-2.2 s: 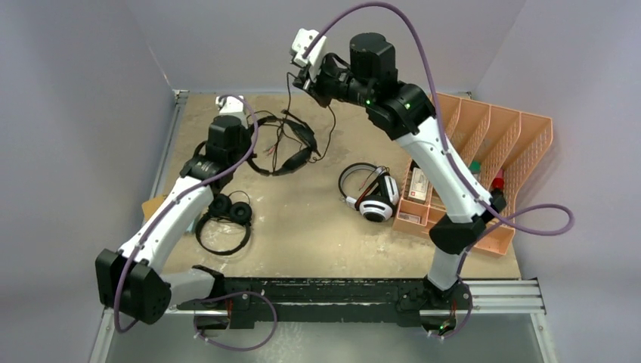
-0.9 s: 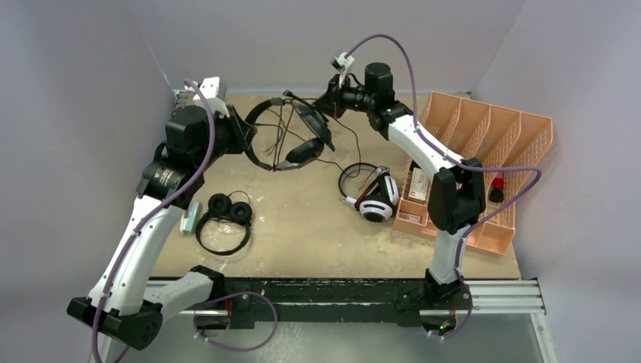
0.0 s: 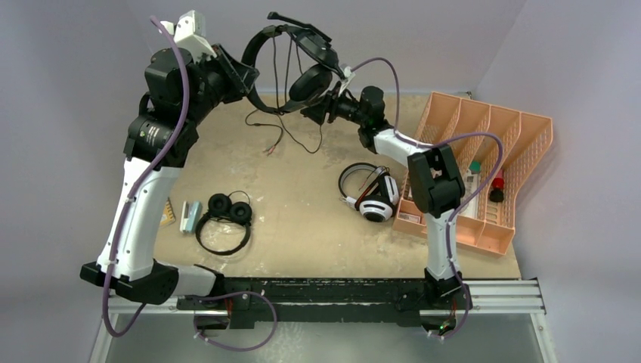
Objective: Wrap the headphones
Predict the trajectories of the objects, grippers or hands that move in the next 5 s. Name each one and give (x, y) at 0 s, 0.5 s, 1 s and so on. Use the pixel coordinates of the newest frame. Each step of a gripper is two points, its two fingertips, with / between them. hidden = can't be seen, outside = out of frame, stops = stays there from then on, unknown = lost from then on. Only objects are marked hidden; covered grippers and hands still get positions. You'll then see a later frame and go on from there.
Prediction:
black headset with microphone and cable: (288, 66) (288, 54) (287, 47) (267, 25) (252, 34) (251, 75) (256, 112) (271, 143) (277, 158) (275, 121) (270, 67)
robot's left gripper: (254, 71)/(257, 70) (252, 59)/(255, 58) (252, 50)/(255, 49) (236, 32)/(239, 30) (207, 17)/(210, 14) (189, 50)/(192, 47) (227, 129)/(230, 128) (240, 145)/(243, 145) (243, 148)/(246, 148) (237, 117)/(241, 116) (227, 66)/(231, 65)
robot's right gripper: (301, 111)/(308, 104) (325, 122)/(337, 112) (310, 121)/(322, 109) (315, 137)/(315, 137) (297, 168)/(297, 168) (293, 176)/(293, 176) (290, 100)/(290, 100) (296, 62)/(296, 62) (295, 85)/(295, 85) (292, 123)/(296, 117) (288, 113)/(293, 105)

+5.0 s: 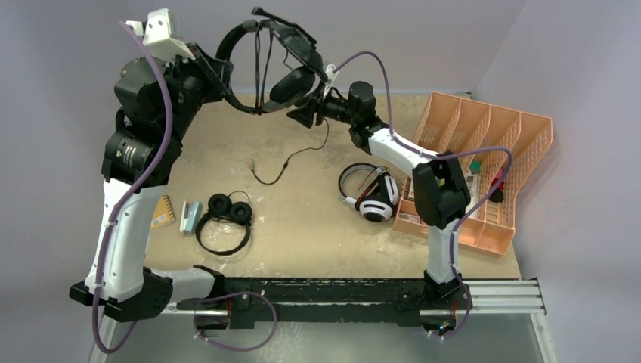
black headset with microphone and cable: (269, 64) (269, 47) (254, 22) (244, 20) (259, 75) (271, 121) (267, 115) (261, 100) (249, 79) (239, 63) (249, 75)
robot's left gripper: (227, 64)/(231, 63) (229, 47)/(233, 46) (210, 31)/(213, 29) (203, 39)/(206, 37) (201, 86)/(204, 85) (238, 127)/(241, 127) (236, 135)/(239, 135) (228, 118)/(230, 116) (214, 103)/(216, 101) (211, 86)/(213, 83) (215, 77)/(217, 74)
robot's right gripper: (288, 113)/(294, 104) (287, 118)/(291, 112) (290, 144)/(290, 144) (264, 177)/(264, 177) (267, 182)/(267, 182) (283, 97)/(283, 97) (279, 91)/(279, 91) (277, 160)/(277, 160) (263, 205)/(263, 205) (252, 215)/(252, 215) (248, 214)/(248, 214)

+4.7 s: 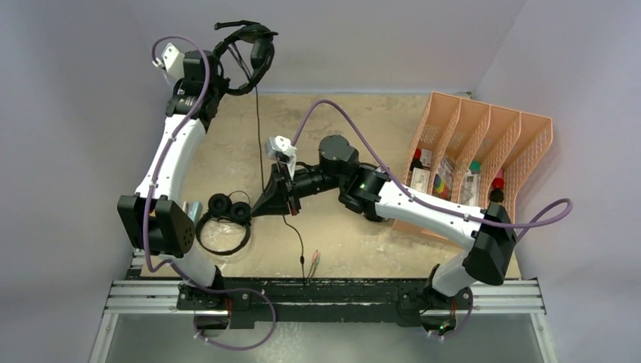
black headset with microphone and cable: (243, 59) (253, 88) (264, 116) (273, 142) (277, 145) (281, 148) (284, 151) (280, 121) (279, 102) (280, 97) (278, 91)
robot's left gripper: (217, 82)/(219, 80) (217, 81)/(218, 78) (235, 124)/(238, 122) (241, 144)/(244, 143) (255, 150)/(258, 151) (258, 155)/(261, 157) (251, 141)/(255, 142) (242, 120)/(245, 120) (242, 102)/(245, 101) (245, 98)/(248, 96) (242, 90)/(245, 89)
robot's right gripper: (250, 215)/(250, 215) (243, 214)/(243, 214) (235, 179)/(235, 179) (261, 137)/(261, 137) (293, 103)/(293, 103) (303, 104)/(303, 104) (308, 115)/(309, 114) (321, 122)/(323, 115) (314, 163)/(319, 150) (304, 168)/(313, 151) (296, 169)/(310, 154)

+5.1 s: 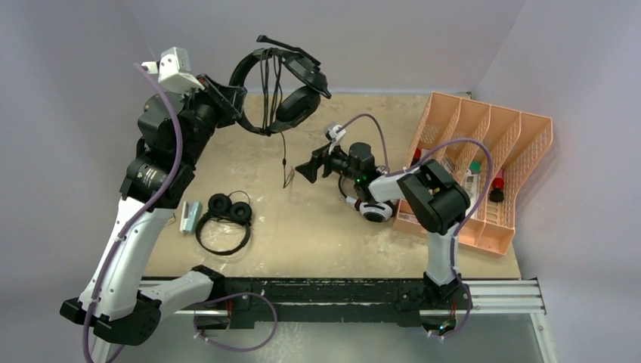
black headset with microphone and cable: (277, 89) (277, 89) (277, 89) (271, 78) (263, 46) (248, 49) (241, 51) (258, 81) (277, 113) (296, 162) (301, 182)
robot's left gripper: (241, 89)/(244, 87) (240, 88)/(244, 87) (241, 87)/(244, 86) (231, 80)/(234, 79) (222, 53)/(225, 51) (203, 55)/(206, 53) (205, 64)/(208, 62) (207, 80)/(209, 78) (239, 116)/(241, 114) (265, 147)/(269, 146) (273, 167)/(276, 168)
robot's right gripper: (295, 168)/(310, 153) (293, 163)/(307, 151) (286, 165)/(299, 151) (298, 175)/(298, 175) (300, 198)/(300, 198) (301, 195)/(301, 195) (286, 202)/(286, 202) (274, 209)/(274, 209) (276, 185)/(276, 185) (278, 132)/(278, 132) (317, 112)/(317, 112)

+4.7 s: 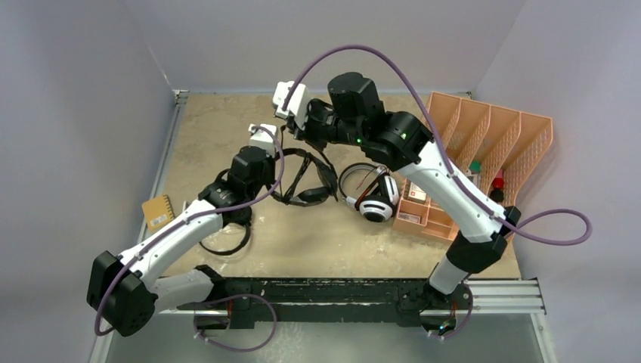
black headset with microphone and cable: (302, 178) (300, 184) (305, 169) (314, 133) (309, 112) (303, 123) (297, 135) (290, 147) (290, 168) (289, 176) (290, 178)
robot's left gripper: (271, 162)/(274, 162) (273, 167)/(276, 168) (278, 154)/(281, 155) (280, 123)/(283, 122) (272, 107)/(275, 106) (264, 98)/(268, 96) (262, 123)/(265, 122) (258, 151)/(261, 150) (257, 174)/(260, 173) (258, 184)/(261, 183) (259, 186)/(262, 185)
robot's right gripper: (291, 127)/(291, 127) (326, 116)/(326, 116) (328, 136)/(328, 136) (323, 134)/(323, 134) (318, 125)/(318, 125) (298, 148)/(298, 148) (295, 165)/(295, 164) (290, 181)/(291, 181) (287, 195)/(291, 196) stops

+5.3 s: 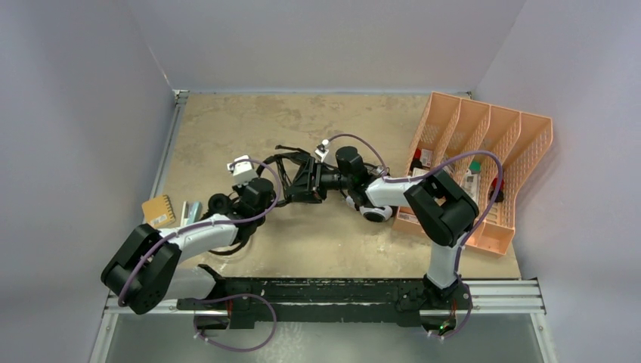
black headset with microphone and cable: (290, 178) (296, 186) (301, 193) (301, 192) (301, 192) (300, 191) (299, 191) (295, 185) (298, 184) (302, 191) (300, 191)
robot's right gripper: (285, 191)/(292, 198) (283, 177)/(290, 183) (293, 179)/(304, 175) (329, 207)/(329, 187) (331, 215)/(327, 204) (335, 208)/(329, 194) (330, 200)/(329, 199) (324, 212)/(324, 212) (311, 225)/(311, 225) (299, 233)/(299, 233) (292, 219)/(292, 219)

